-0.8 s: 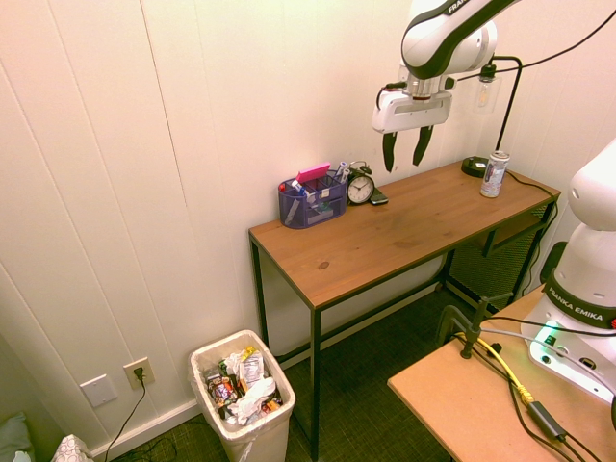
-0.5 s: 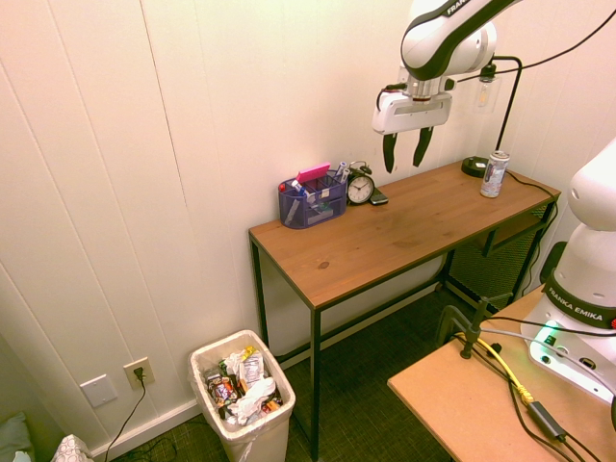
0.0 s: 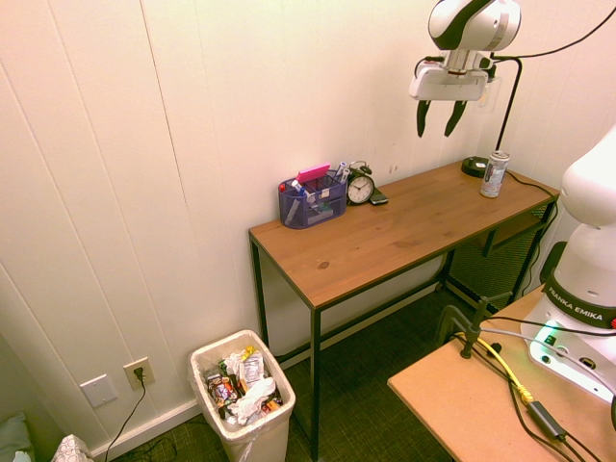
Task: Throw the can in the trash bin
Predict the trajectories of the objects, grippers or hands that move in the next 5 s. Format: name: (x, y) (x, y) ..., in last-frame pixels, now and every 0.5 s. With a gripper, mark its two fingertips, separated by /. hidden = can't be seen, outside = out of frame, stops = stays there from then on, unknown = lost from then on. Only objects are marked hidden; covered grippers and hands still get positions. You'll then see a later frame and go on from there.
silver drink can: (495, 174) (495, 174) (495, 174) (495, 174) (495, 174) (495, 174) (491, 175) (492, 160) (461, 135) (404, 176) (321, 205)
robot gripper: (420, 137)/(447, 136) (459, 143)/(484, 147) (478, 144)/(503, 148) (483, 154)/(508, 157) (487, 167)/(511, 169) (489, 171)/(511, 173) (486, 172)/(504, 172) (487, 157)/(502, 157) (457, 135)/(473, 129) (402, 180)/(416, 165) (317, 211)/(336, 192)

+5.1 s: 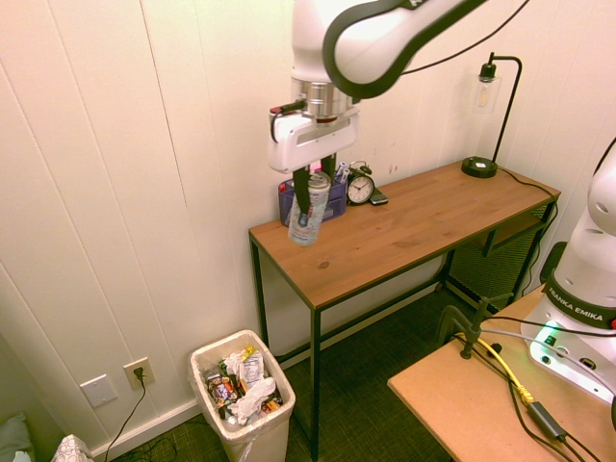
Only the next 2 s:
silver drink can: (309, 208) (264, 235) (270, 260) (274, 287) (259, 304)
robot gripper: (305, 214)/(324, 194) (257, 242)/(277, 227) (264, 266)/(282, 253) (269, 293)/(286, 278) (255, 311)/(271, 295)

